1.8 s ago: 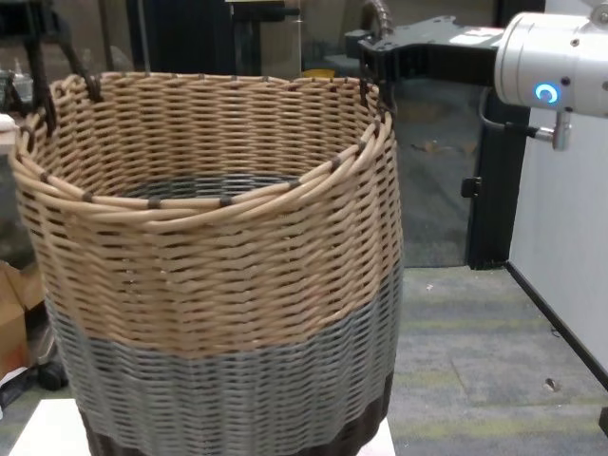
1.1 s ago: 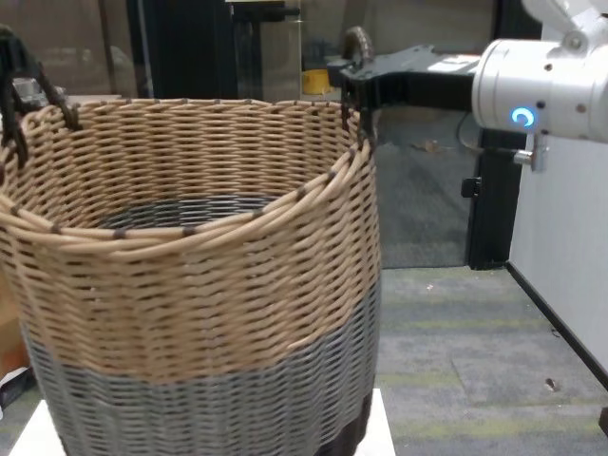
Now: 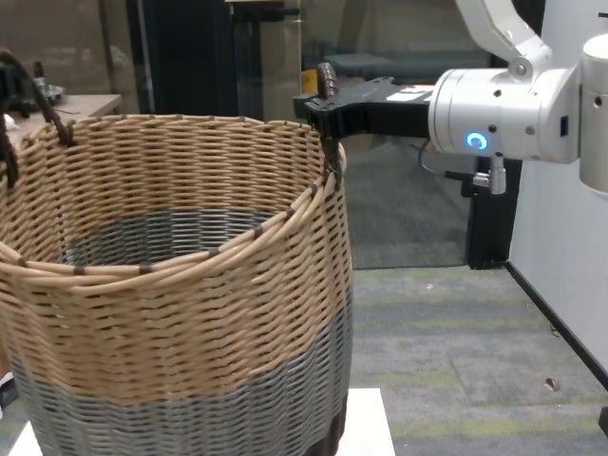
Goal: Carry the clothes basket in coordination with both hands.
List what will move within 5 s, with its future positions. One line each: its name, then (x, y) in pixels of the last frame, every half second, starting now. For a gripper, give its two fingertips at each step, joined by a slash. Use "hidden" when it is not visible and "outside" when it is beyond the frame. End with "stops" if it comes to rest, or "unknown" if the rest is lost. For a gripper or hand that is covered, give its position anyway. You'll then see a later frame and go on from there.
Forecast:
woven clothes basket: (170, 298) (172, 293) (173, 289) (177, 294) (183, 309) (182, 322) (182, 325) stops
robot's left gripper: (21, 73)/(23, 72) (27, 75)/(29, 74) (36, 72)/(38, 72) (40, 84)/(42, 84) (44, 116)/(45, 116) (43, 134)/(45, 134) (47, 144)/(49, 143) stops
robot's right gripper: (291, 103)/(293, 102) (287, 112)/(290, 111) (292, 120)/(294, 119) (297, 128)/(299, 127) (295, 138)/(297, 137) (289, 149)/(291, 147) (287, 153)/(289, 152) (286, 154)/(289, 152) (279, 155)/(291, 149) (268, 160)/(297, 146) (256, 169)/(302, 148)

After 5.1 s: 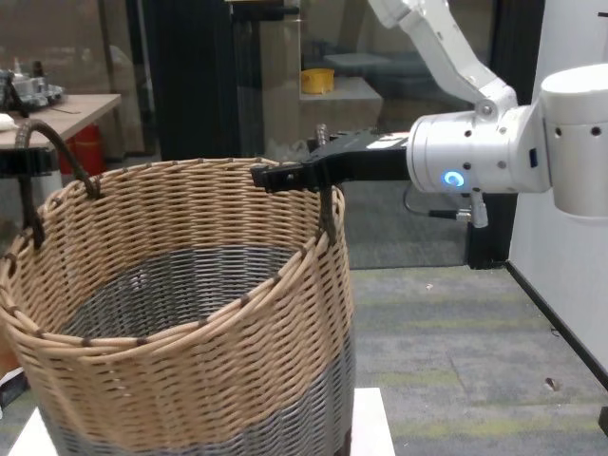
woven clothes basket: (175, 326) (172, 330) (171, 332) (170, 332) (170, 332) (170, 332) (169, 332) (164, 332) stops
robot's left gripper: (48, 146)/(49, 146) (47, 146)/(49, 146) (47, 146)/(49, 146) (47, 146)/(49, 146) (47, 146)/(49, 146) (47, 146)/(49, 146) (46, 146)/(54, 146) (39, 146)/(66, 145) (26, 148)/(77, 146) (2, 151)/(66, 149) (8, 114)/(73, 114)
robot's right gripper: (254, 170)/(302, 149) (261, 187)/(313, 173) (279, 204)/(332, 197) (306, 176)/(361, 172) (331, 104)/(390, 99) (331, 80)/(392, 74) (331, 85)/(392, 79) stops

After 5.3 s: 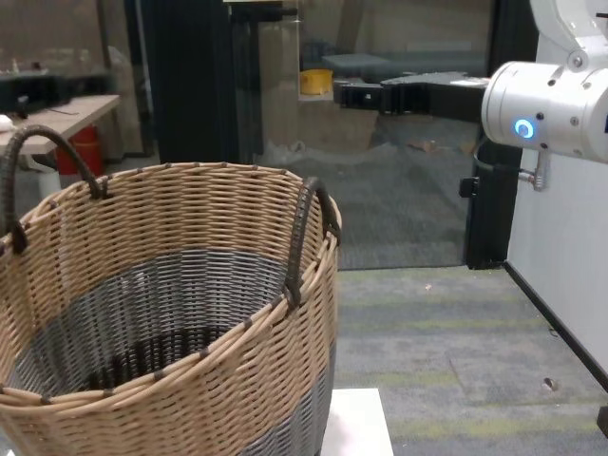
woven clothes basket: (160, 332) (160, 332) (160, 332) (160, 332) (160, 332) (160, 332) (160, 332) (160, 332) (101, 339) (36, 348) (9, 351)
robot's left gripper: (42, 73)/(105, 72) (88, 22)/(146, 18) (105, 25)/(161, 17) (122, 59)/(177, 49) (137, 63)/(190, 55) stops

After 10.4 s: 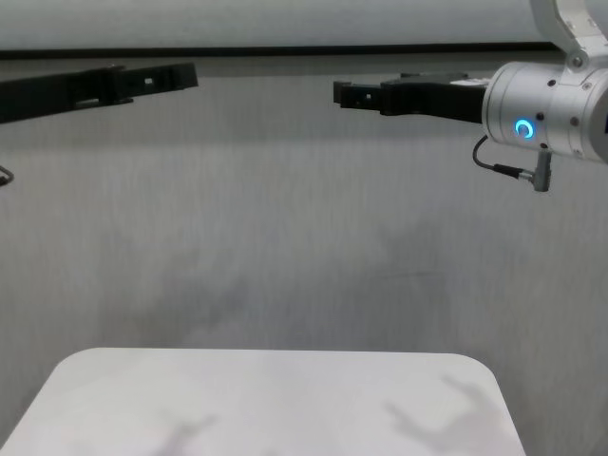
robot's left gripper: (135, 63)/(188, 55) (135, 63)/(188, 55) (132, 63)/(186, 54) (133, 67)/(186, 58) (148, 87)/(199, 76) (151, 102)/(200, 90) (143, 115)/(191, 101) (142, 138)/(188, 123) (152, 149)/(196, 135) (157, 137)/(199, 126) (157, 135)/(199, 125)
robot's right gripper: (331, 88)/(391, 82) (331, 88)/(391, 82) (325, 90)/(385, 85) (312, 87)/(373, 85) (313, 82)/(376, 82) (319, 85)/(387, 83) (319, 89)/(389, 87) (307, 95)/(377, 93) (287, 109)/(356, 110) (268, 127)/(335, 133) (264, 134)/(331, 143)

